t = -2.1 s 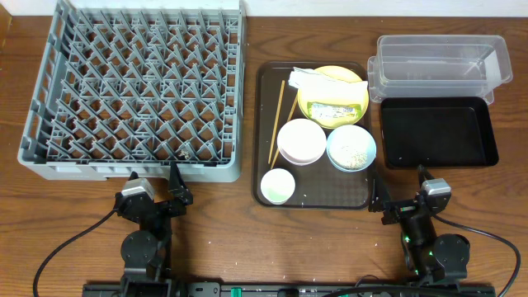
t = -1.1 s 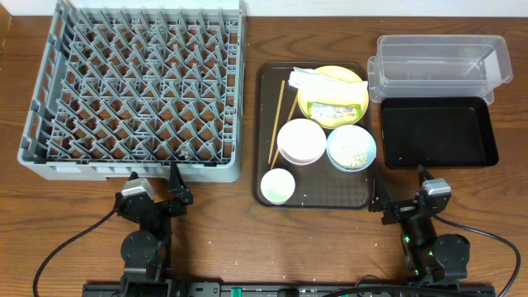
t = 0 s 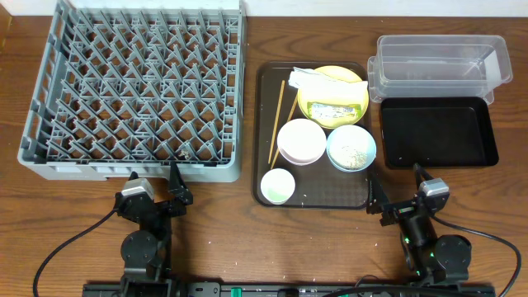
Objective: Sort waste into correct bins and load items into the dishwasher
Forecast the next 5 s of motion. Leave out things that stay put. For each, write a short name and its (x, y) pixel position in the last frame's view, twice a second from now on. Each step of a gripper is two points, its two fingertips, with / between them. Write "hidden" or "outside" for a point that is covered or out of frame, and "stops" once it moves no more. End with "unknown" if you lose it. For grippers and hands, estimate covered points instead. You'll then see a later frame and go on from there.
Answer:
white paper napkin: (328, 84) (328, 84) (328, 84) (328, 84) (328, 84) (327, 84) (326, 83) (325, 81) (334, 64) (382, 52) (423, 71)
yellow-green snack wrapper: (334, 111) (334, 111) (334, 111) (334, 111) (334, 111) (334, 110) (334, 107) (335, 101) (336, 85) (368, 54) (406, 66)
robot's right gripper: (370, 173)/(411, 165) (375, 171)/(418, 160) (362, 139)/(403, 123) (333, 96)/(369, 71) (322, 84)/(347, 53) (324, 109)/(341, 79) (325, 107)/(338, 78) (327, 97)/(328, 96) (329, 85)/(329, 85) (411, 36)/(411, 36) (458, 48)/(458, 48)

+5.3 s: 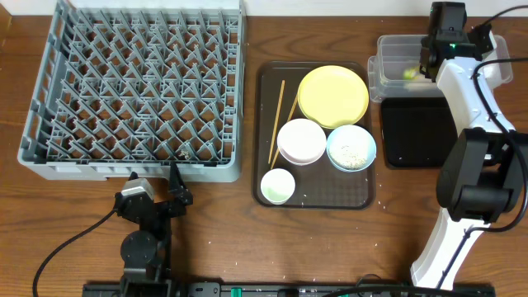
robot's right gripper: (446, 41)/(455, 67) (400, 20)/(439, 32) (307, 98)/(337, 95) (301, 123)/(325, 121) (318, 143)/(340, 142) (322, 143)/(340, 141) (324, 158)/(340, 153) (328, 159)/(335, 156) (329, 160)/(334, 157) (330, 165)/(331, 164) (329, 167)/(329, 167)

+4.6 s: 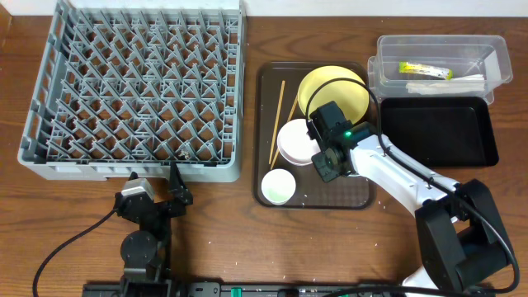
light blue bowl: (351, 152) (352, 145) (387, 131) (414, 123) (419, 123) (425, 122) (427, 122) (427, 119) (383, 111) (352, 123) (350, 151)
rice scraps: hidden (355, 149) (391, 139) (416, 134) (418, 137) (420, 140) stops
robot's right gripper: (331, 165)/(331, 165) (325, 162)/(325, 162) (368, 127)/(368, 127) (423, 115)/(423, 115) (420, 116)/(420, 116) (433, 111)/(433, 111) (439, 110)/(439, 110) (439, 110)/(439, 110) (404, 93)/(404, 93) (327, 129)/(327, 129) (324, 153)/(324, 153)

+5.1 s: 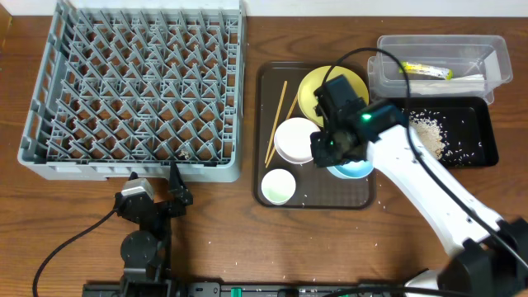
light blue bowl: (350, 154) (349, 162) stops
white cup: (278, 186) (278, 186) (278, 186) (278, 186) (278, 186) (278, 186) (278, 186) (290, 162) (307, 131) (309, 107) (287, 109)
robot's left gripper: (135, 174)/(172, 164) (135, 174)/(172, 164) (135, 174)/(172, 164) (135, 174)/(172, 164) (135, 174)/(172, 164) (135, 174)/(172, 164) (135, 174)/(172, 164) (139, 173)/(175, 164) (165, 154)/(194, 146) (230, 121)/(242, 103) (255, 138)/(258, 120)
robot's right gripper: (324, 156)/(324, 156) (324, 167)/(324, 167) (324, 171)/(329, 170) (323, 140)/(337, 140) (322, 140)/(336, 139) (308, 147)/(324, 146) (286, 184)/(296, 183) (301, 183)/(301, 183) (331, 130)/(331, 130) (324, 107)/(324, 107) (298, 108)/(298, 108)

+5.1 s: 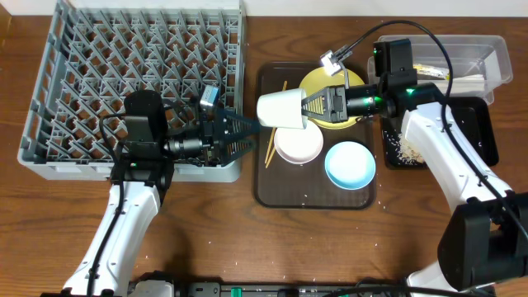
white cup: (281, 109) (260, 121) (259, 126) (258, 130) (256, 132) (248, 123) (223, 128) (216, 145) (215, 146) stops
robot's left gripper: (256, 139)/(259, 124) (256, 139)/(259, 126) (256, 140)/(259, 127) (257, 139)/(259, 129) (255, 135)/(258, 126) (238, 132)/(247, 117) (184, 122)/(209, 109) (197, 139)/(225, 137) (191, 140)/(219, 140) (192, 151)/(226, 153) (206, 125)/(244, 124)
robot's right gripper: (295, 108)/(295, 108) (271, 120)/(271, 120) (265, 132)/(265, 132) (267, 134)/(267, 134) (285, 118)/(293, 118) (326, 119)/(345, 123) (322, 126)/(346, 125) (323, 132)/(348, 130) (325, 131)/(350, 130) (325, 132)/(350, 130) (331, 131)/(357, 130)

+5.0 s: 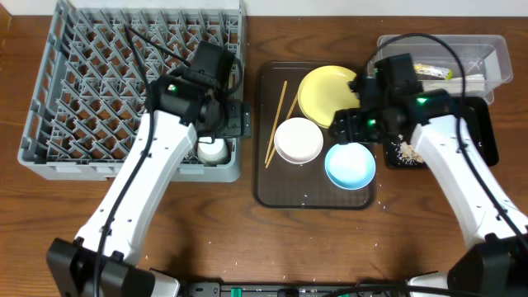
pale pink bowl: (299, 140) (299, 140) (299, 140) (299, 140) (299, 140) (302, 140) (307, 126) (252, 96) (183, 64) (187, 73) (184, 80)
robot's left gripper: (206, 125)/(244, 124) (258, 135)/(292, 138) (265, 139)/(294, 141) (274, 143)/(289, 143) (276, 145)/(287, 143) (280, 145)/(281, 145) (283, 125)/(284, 125) (217, 83)/(219, 83) (168, 62)/(169, 62) (177, 66)/(178, 67) (177, 75)/(178, 76)
robot's right gripper: (331, 131)/(357, 130) (398, 114)/(431, 126) (396, 113)/(436, 128) stops

